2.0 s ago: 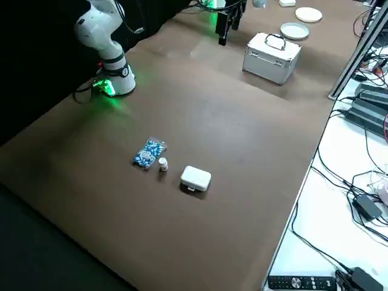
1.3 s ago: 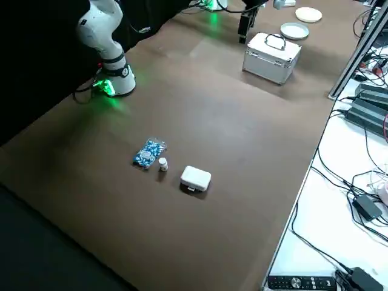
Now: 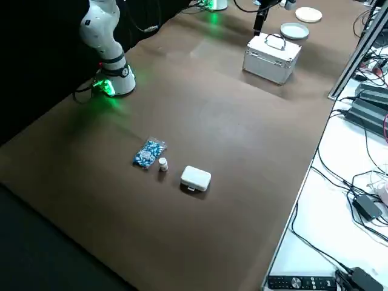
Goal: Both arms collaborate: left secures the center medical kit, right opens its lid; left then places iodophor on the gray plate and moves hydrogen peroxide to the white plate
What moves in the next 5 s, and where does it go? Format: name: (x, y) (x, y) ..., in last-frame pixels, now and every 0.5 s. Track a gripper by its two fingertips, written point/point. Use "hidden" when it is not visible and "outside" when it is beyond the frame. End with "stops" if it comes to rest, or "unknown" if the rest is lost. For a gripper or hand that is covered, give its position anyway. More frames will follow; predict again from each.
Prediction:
robot's left gripper: outside outside outside outside (293, 3)/(293, 2) (294, 9)/(293, 8) (294, 12)/(293, 11) (293, 15)/(292, 13) (293, 16)/(292, 14) (293, 16)/(292, 14) (289, 21)/(289, 19)
robot's right gripper: (257, 34)/(263, 19) (261, 25)/(268, 12) (262, 21)/(269, 8) (269, 22)/(276, 9) (272, 23)/(279, 10) (275, 27)/(282, 14) (275, 29)/(282, 16) (275, 29)/(282, 17) (275, 30)/(282, 17) (277, 31)/(285, 19) (277, 32)/(285, 20)

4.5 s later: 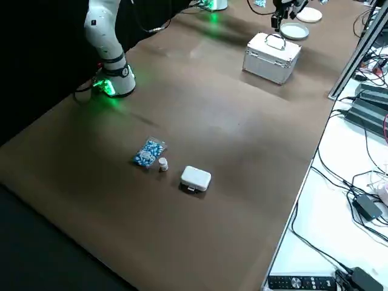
robot's left gripper: (293, 16)/(292, 14) (289, 22)/(288, 20) (290, 31)/(285, 26) (293, 38)/(282, 30) (297, 46)/(283, 40) (290, 50)/(276, 44) (286, 52)/(274, 46) (282, 52)/(273, 48) stops
robot's right gripper: (277, 31)/(285, 19) (277, 32)/(285, 20) (277, 32)/(285, 20) (277, 32)/(285, 20) (276, 30)/(284, 18) (277, 31)/(284, 19) (276, 31)/(284, 19) (277, 31)/(284, 19) (274, 25)/(282, 14) (271, 29)/(279, 18) (271, 34)/(278, 24)

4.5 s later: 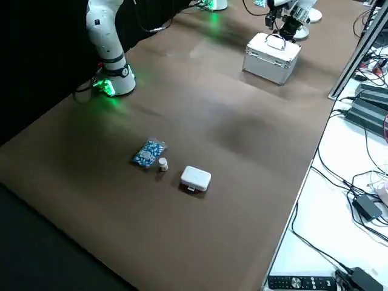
robot's right gripper: (272, 28)/(279, 17) (271, 34)/(278, 24) (272, 39)/(278, 29) (274, 41)/(280, 32) (274, 43)/(279, 35) (275, 43)/(279, 37) (275, 44)/(279, 39) (276, 42)/(277, 40) stops

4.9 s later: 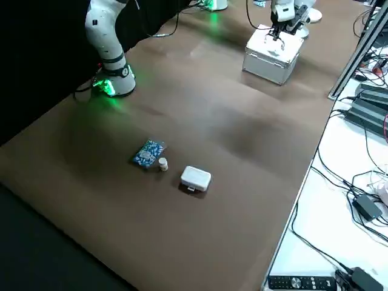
robot's left gripper: (279, 51)/(274, 48) (279, 51)/(274, 48) (279, 51)/(275, 48) (280, 51)/(272, 47) (283, 48)/(270, 40) (286, 36)/(272, 28) (283, 33)/(269, 25) (279, 33)/(264, 26) (276, 39)/(263, 34) (272, 45)/(260, 41) (269, 50)/(257, 46)
robot's right gripper: (275, 40)/(276, 39) (273, 41)/(274, 39) (266, 50)/(267, 48) (259, 63)/(262, 59) (255, 70)/(261, 61) (250, 72)/(261, 58) (251, 71)/(262, 56) (246, 64)/(256, 49) (239, 69)/(250, 50) (235, 67)/(247, 49) (237, 71)/(248, 54)

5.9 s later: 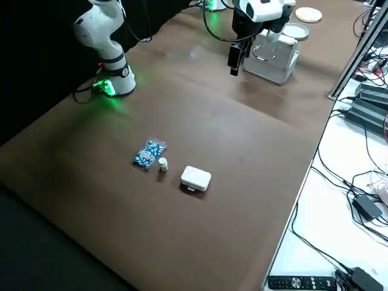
brown iodophor bottle: hidden hidden hidden hidden hidden hidden hidden (288, 26) (302, 12) (313, 1) (319, 0)
robot's left gripper: (265, 52)/(254, 49) (262, 52)/(252, 49) (262, 53)/(253, 50) (261, 54)/(253, 51) (259, 54)/(254, 53) (261, 53)/(256, 51) (274, 42)/(268, 41) (301, 27)/(295, 25) (312, 10)/(306, 8) outside outside
robot's right gripper: (234, 73)/(245, 57) (228, 65)/(240, 49) (217, 60)/(229, 45) (215, 61)/(227, 45) (217, 59)/(229, 44) (221, 56)/(234, 41) (220, 57)/(234, 42) (221, 57)/(235, 42) stops

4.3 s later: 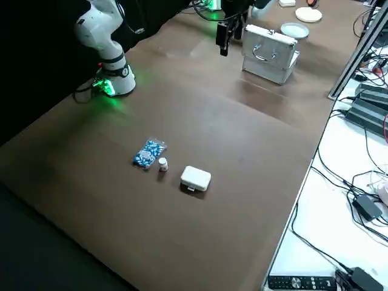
brown iodophor bottle: (311, 2) (317, 0) (317, 2) (312, 5) (305, 10) (300, 16) (297, 22) (295, 24) stops
robot's left gripper: outside outside outside outside outside (304, 10)/(300, 9) (301, 14)/(297, 14) (300, 17)/(295, 16) (307, 14)/(295, 11) (313, 2)/outside outside

